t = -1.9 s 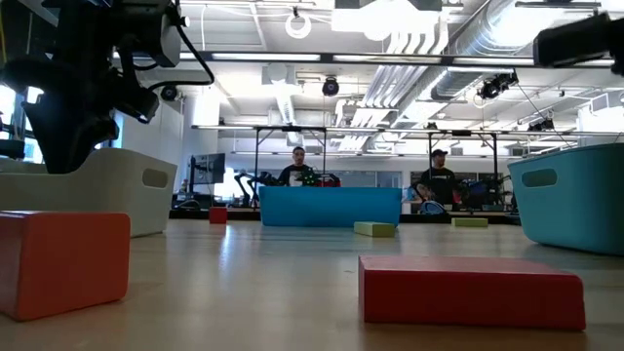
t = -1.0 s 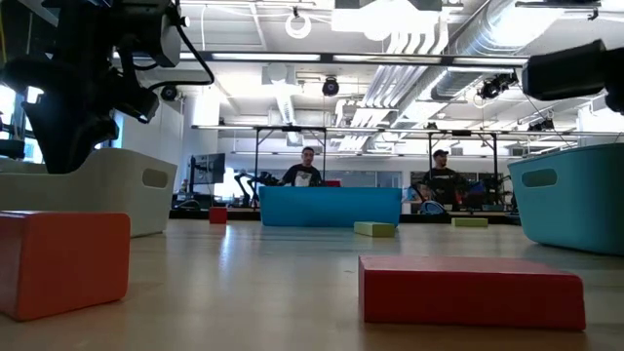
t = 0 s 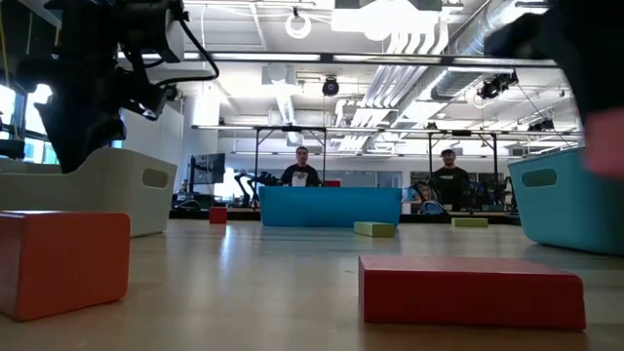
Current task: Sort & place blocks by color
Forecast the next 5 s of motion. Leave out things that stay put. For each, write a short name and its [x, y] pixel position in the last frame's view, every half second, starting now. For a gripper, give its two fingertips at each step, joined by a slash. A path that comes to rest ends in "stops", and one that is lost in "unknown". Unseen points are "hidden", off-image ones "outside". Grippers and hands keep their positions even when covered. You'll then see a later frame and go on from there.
orange block: [618, 144] [536, 71] hidden hidden hidden hidden hidden hidden hidden hidden hidden
robot's left gripper: [83, 183]/[73, 178] [96, 181]/[84, 176] [155, 138]/[140, 129] [219, 114]/[215, 109] [245, 107]/[250, 102] [238, 113]/[246, 109] [211, 131]/[222, 127] [199, 136]/[210, 134] [199, 136]/[209, 134] [199, 136]/[209, 134] [204, 136]/[214, 130]
robot's right gripper: outside/[622, 166] [507, 77]/[506, 76] [572, 122]/[575, 118] outside [618, 150]/outside [488, 117]/[502, 110] [371, 93]/[393, 102] [336, 117]/[360, 129] [351, 180]/[379, 185] [366, 234]/[396, 233] [374, 240]/[387, 239]

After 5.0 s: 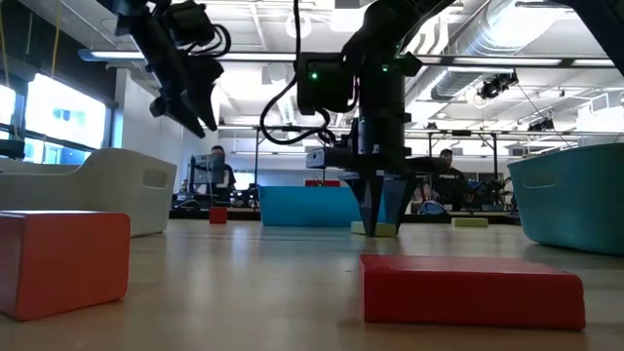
green block: [373, 229] [314, 173] [259, 77] [254, 73] [253, 71] [249, 68] [246, 65] [232, 77] [196, 95] [122, 121] [83, 144]
robot's left gripper: [204, 136]/[214, 130] [209, 131]/[218, 117] [207, 122]/[218, 102] [211, 106]/[224, 80] [224, 77]/[239, 45] [230, 79]/[247, 48] [237, 80]/[248, 61] [247, 72]/[250, 65] [202, 96]/[204, 91] [121, 119]/[120, 116] [86, 150]/[85, 147]
robot's right gripper: [374, 240]/[387, 239] [313, 178]/[327, 182] [259, 82]/[271, 90] [261, 81]/[270, 87] [262, 81]/[269, 86] [260, 78]/[267, 82] [253, 74]/[260, 78] [255, 81]/[263, 85] [247, 60]/[267, 86] [271, 23]/[290, 68] [303, 20]/[317, 79]

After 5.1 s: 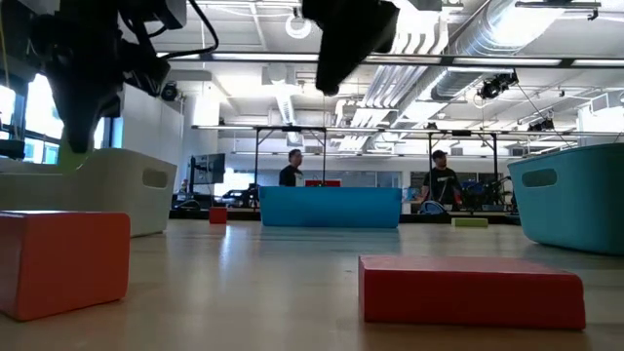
flat red block: [471, 292] [471, 292] [465, 289] [454, 283] [401, 251] [347, 220] [307, 194] [320, 188] [333, 183] hidden hidden
robot's left gripper: [83, 154]/[81, 152] [81, 155]/[78, 150] [81, 156]/[78, 149] [103, 136]/[100, 127] [151, 89]/[147, 75] [194, 77]/[192, 69] [206, 86]/[209, 83] [208, 92]/[215, 90] [202, 96]/[210, 94] stops
robot's right gripper: [316, 30]/[326, 90] [408, 96]/[383, 147] [478, 268]/[428, 257] [472, 327]/[442, 301] [409, 285]/[401, 280] [332, 251]/[334, 248] [303, 194]/[307, 194] [314, 174]/[317, 174] [332, 177]/[334, 178] [354, 185]/[358, 183] [390, 181]/[394, 180]

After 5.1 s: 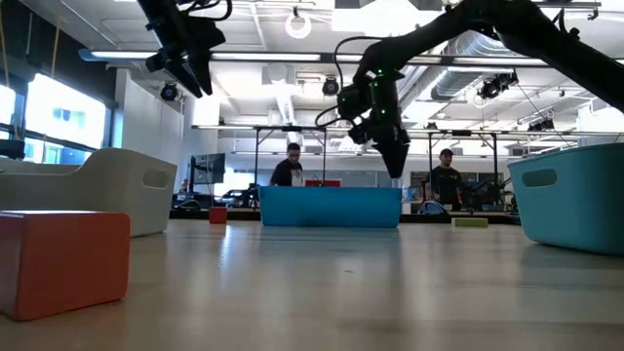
green block: [470, 222] [470, 222] [470, 222] [470, 222] [470, 222] [470, 222] [470, 222] [451, 186] [406, 121] [360, 80] [328, 41]
robot's left gripper: [201, 96]/[210, 94] [201, 97]/[210, 94] [201, 96]/[210, 94] [212, 89]/[222, 87] [213, 89]/[222, 87] [213, 89]/[222, 87] [213, 89]/[222, 87] [213, 89]/[222, 86] [214, 89]/[226, 85] [226, 82]/[238, 76] [251, 59]/[260, 49]
robot's right gripper: [393, 178]/[398, 177] [406, 162]/[412, 164] [426, 159]/[434, 160] [458, 187]/[463, 188] [462, 210]/[463, 208] [467, 228]/[468, 225] [467, 227]/[469, 226] [448, 192]/[451, 192] [401, 127]/[406, 129] [353, 80]/[359, 84] [319, 35]/[326, 41]

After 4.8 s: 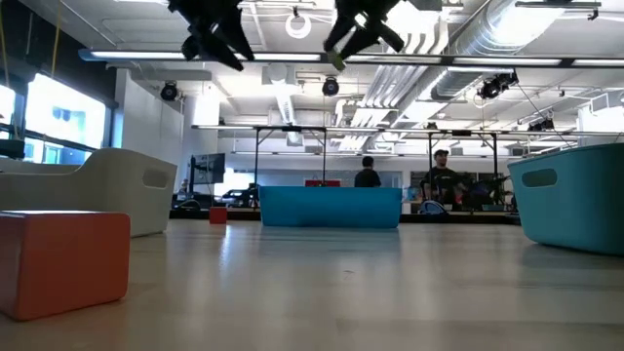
green block: [334, 59] [317, 13] hidden hidden hidden hidden hidden hidden hidden [157, 66] [113, 104]
robot's left gripper: [242, 70]/[252, 61] [266, 37]/[274, 24] outside outside outside outside outside outside [226, 52]/[227, 51] [149, 92]/[148, 91] [85, 136]/[83, 135]
robot's right gripper: [328, 53]/[335, 59] [310, 3]/[317, 10] outside outside outside outside outside outside outside [303, 14]/[317, 24] [317, 41]/[330, 48]

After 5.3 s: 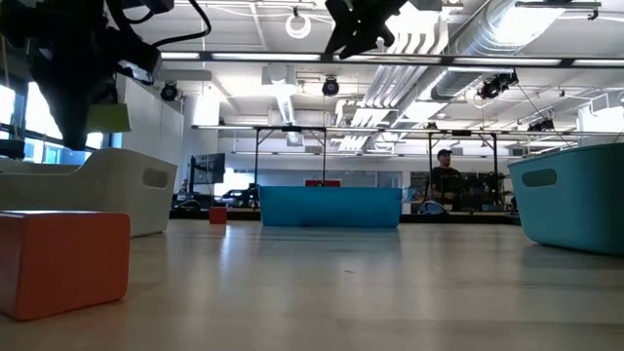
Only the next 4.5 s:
robot's left gripper: [78, 149]/[75, 147] [76, 151]/[70, 145] [107, 127]/[107, 118] [168, 130]/[173, 127] [219, 121]/[224, 119] [226, 115]/[231, 115] [227, 160]/[231, 162] [225, 178]/[229, 179] [222, 189]/[226, 190] [219, 193]/[221, 195]
robot's right gripper: [325, 52]/[338, 56] [332, 62]/[344, 66] [339, 68]/[351, 72] [340, 69]/[351, 72] [339, 68]/[352, 73] [339, 67]/[353, 75] [339, 68]/[352, 76] [341, 72]/[355, 81] stops

